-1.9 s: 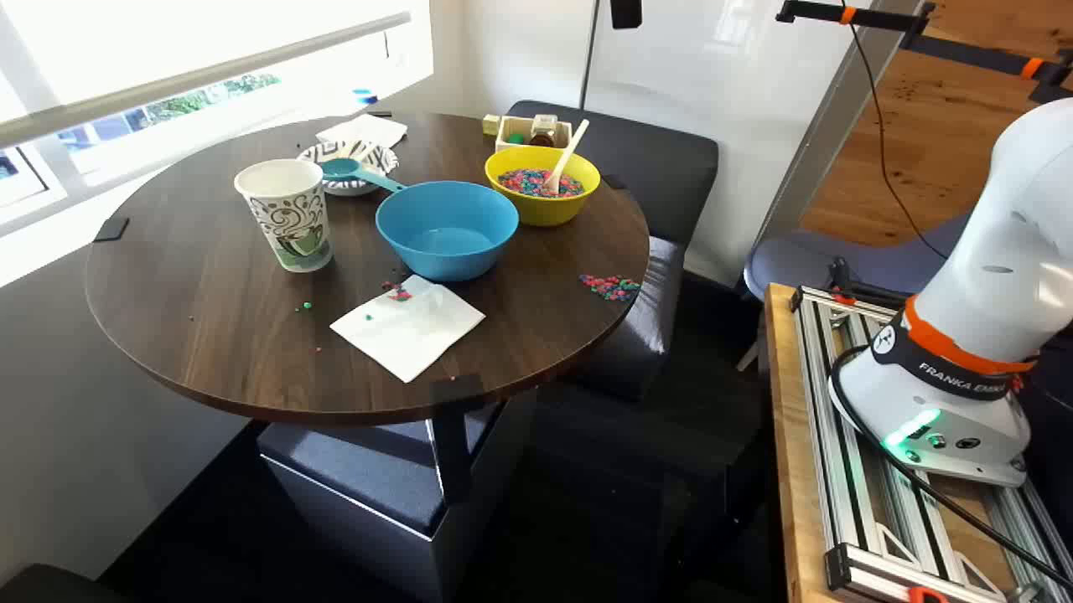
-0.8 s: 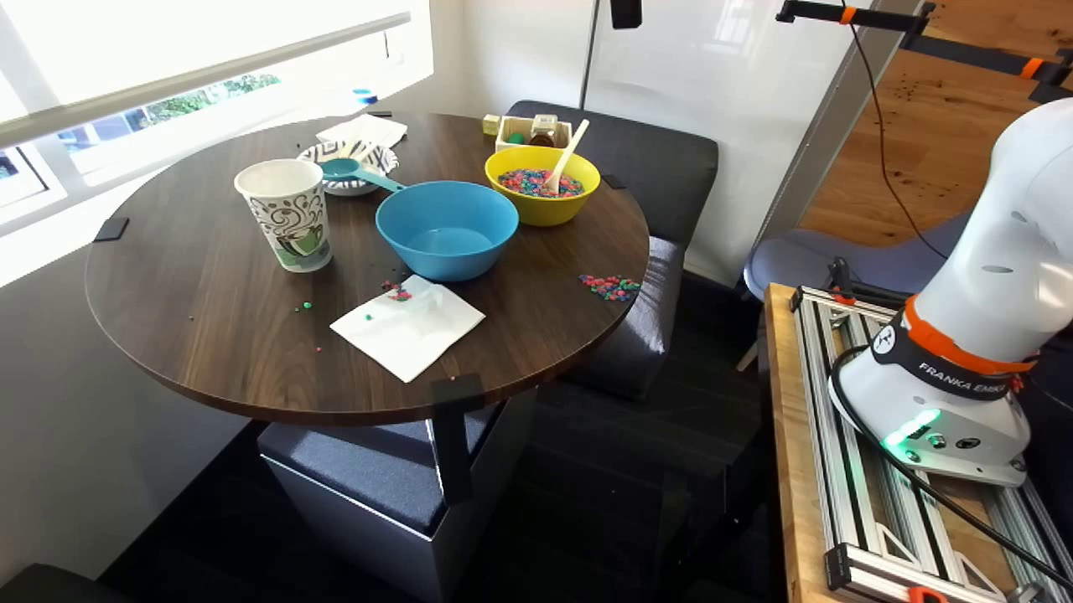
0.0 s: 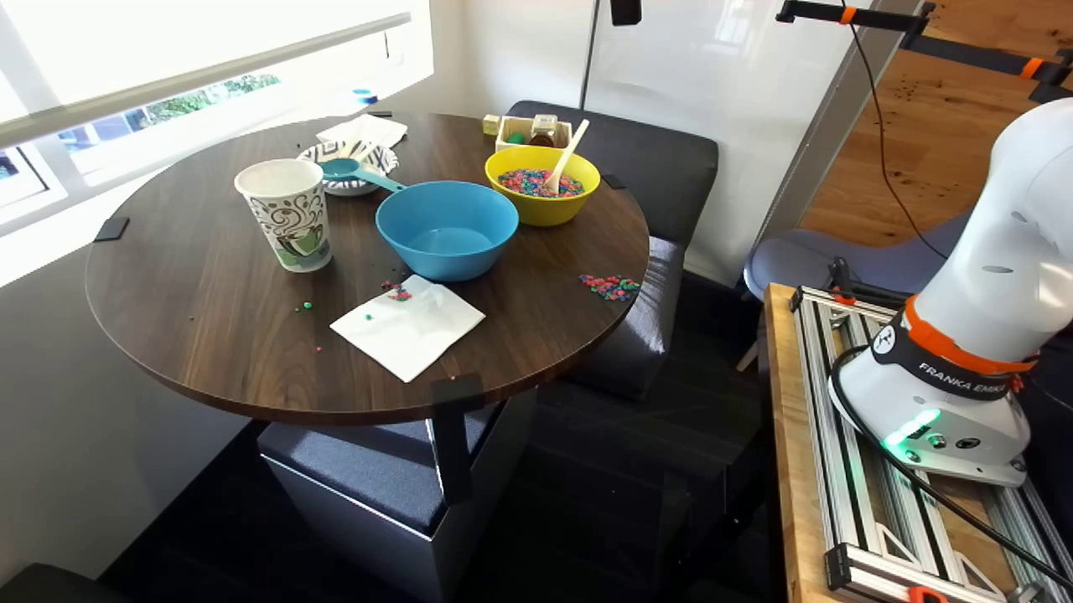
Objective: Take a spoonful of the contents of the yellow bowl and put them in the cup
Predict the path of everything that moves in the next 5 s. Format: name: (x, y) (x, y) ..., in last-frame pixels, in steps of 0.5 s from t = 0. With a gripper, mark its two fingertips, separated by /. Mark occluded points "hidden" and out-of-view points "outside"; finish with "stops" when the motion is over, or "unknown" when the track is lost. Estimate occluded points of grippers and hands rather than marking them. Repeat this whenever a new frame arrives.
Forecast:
gripper: outside/(631, 18) outside outside outside (689, 5)/outside (687, 24)/(660, 2) (681, 59)/(653, 30) (681, 59)/(653, 30) (673, 73)/(643, 39) stops

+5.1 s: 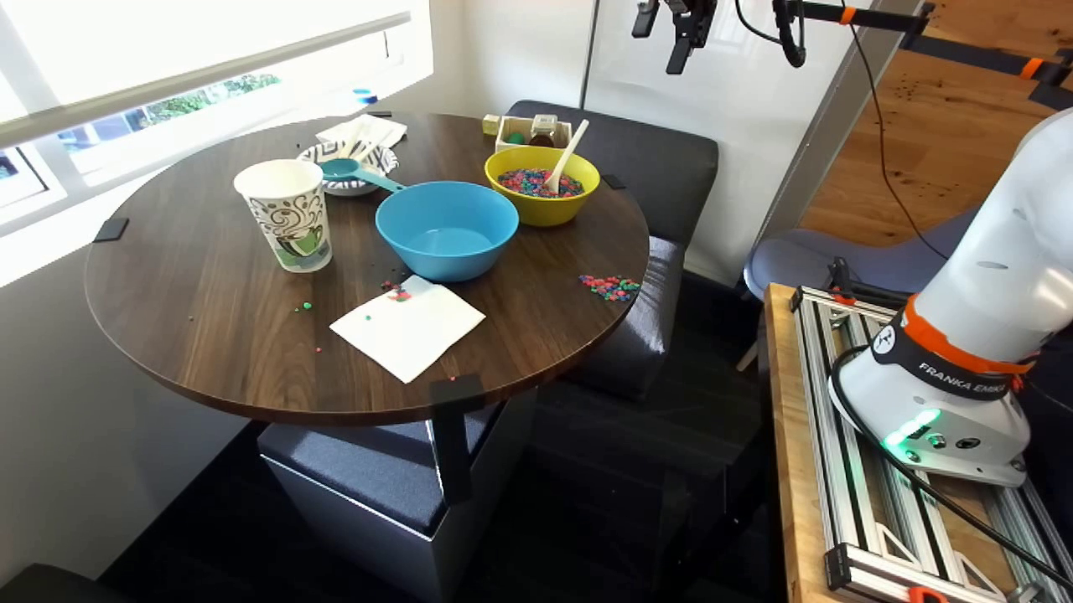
gripper: (672, 72)/(642, 37) (672, 72)/(642, 37) (668, 71)/(638, 34) (641, 105)/(612, 74) (638, 103)/(609, 73) (625, 108)/(598, 82) (606, 131)/(579, 109) (583, 144)/(557, 130) (574, 150)/(559, 143) (578, 155)/(573, 154) (585, 133)/(583, 132)

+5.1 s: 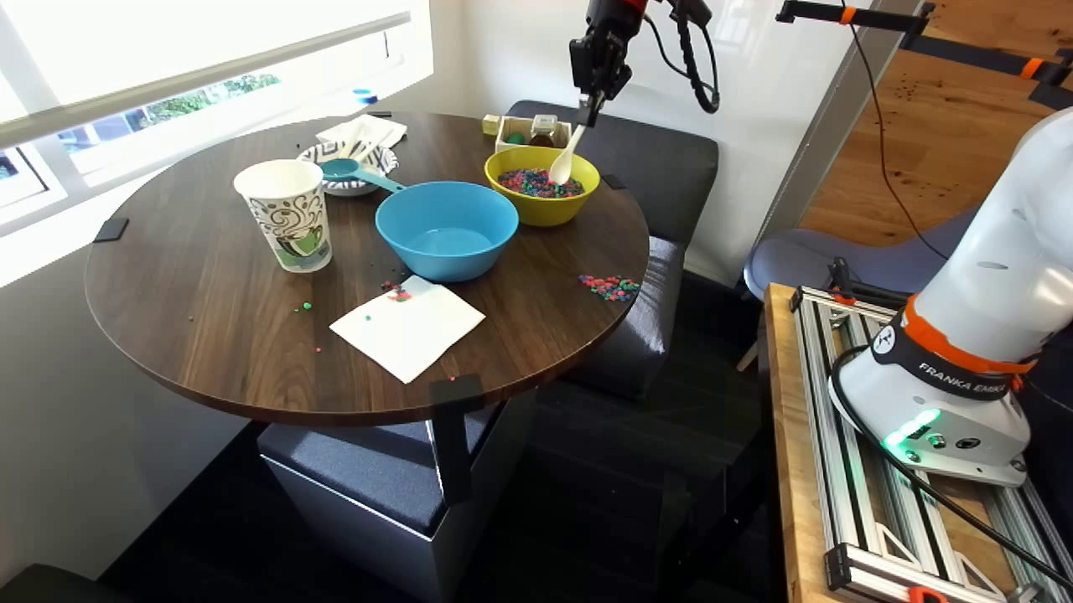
cream plastic spoon: (568, 151) (580, 138) (582, 144) (571, 157) (560, 168) (560, 172) (559, 175) (558, 177) (559, 175) (558, 165) (551, 152)
gripper: (586, 126)/(584, 126) (597, 98)/(596, 98) (609, 118)/(608, 117) (590, 134)/(589, 134) (573, 157)/(572, 156) (575, 162)/(575, 161) (572, 164)/(571, 163) (572, 169)/(571, 168) (575, 170)/(575, 168) (580, 155)/(580, 153) (576, 142)/(576, 140)

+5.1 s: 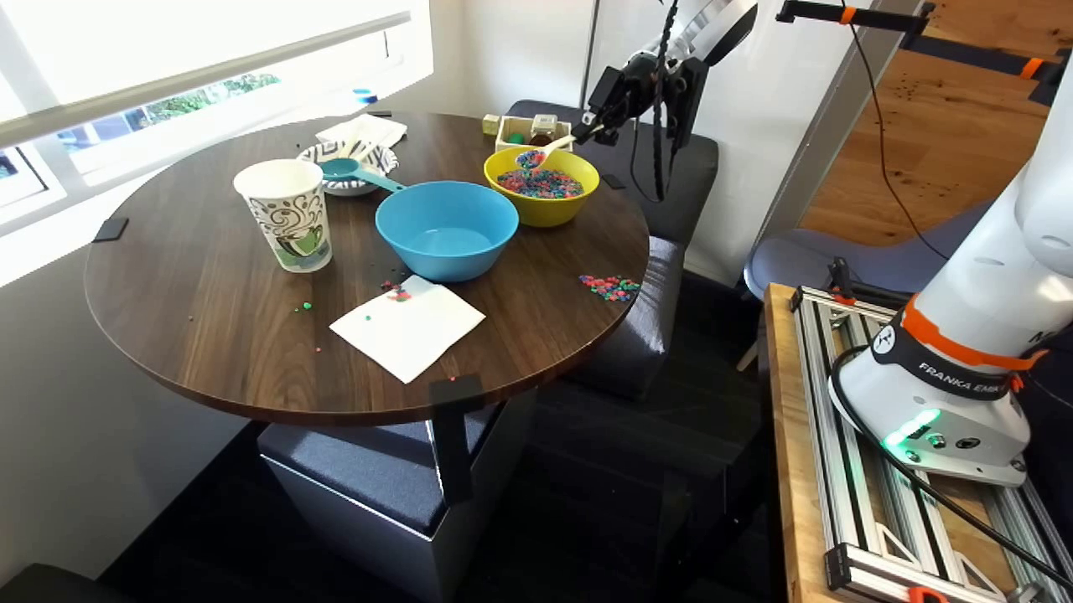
cream plastic spoon: (548, 149) (541, 131) (525, 103) (503, 85) (494, 82) (471, 85) (420, 98) (376, 113) (347, 131) (317, 150) (305, 156)
gripper: (576, 140)/(576, 138) (572, 124)/(572, 121) (558, 95)/(558, 92) (534, 77)/(534, 73) (532, 75)/(532, 72) (509, 77)/(509, 73) (459, 82)/(458, 78) (408, 102)/(406, 98) (365, 118)/(363, 114) (354, 131)/(352, 128) (341, 138)/(339, 135)

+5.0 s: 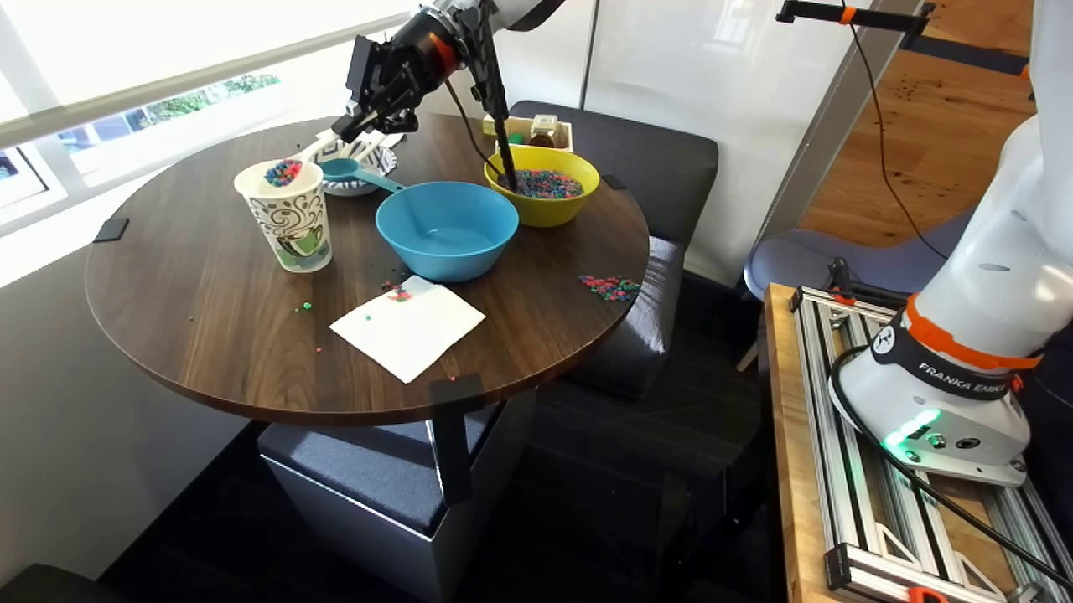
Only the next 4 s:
cream plastic spoon: (305, 156) (306, 157) (288, 126) (313, 106) (337, 87) (447, 130) (469, 167) (469, 202) (464, 218)
gripper: (341, 138)/(339, 135) (343, 136)/(341, 134) (328, 106)/(327, 104) (330, 107)/(329, 106) (377, 70)/(376, 67) (492, 107)/(491, 104) (502, 158)/(501, 156) (493, 180)/(491, 178) (493, 169)/(479, 161)

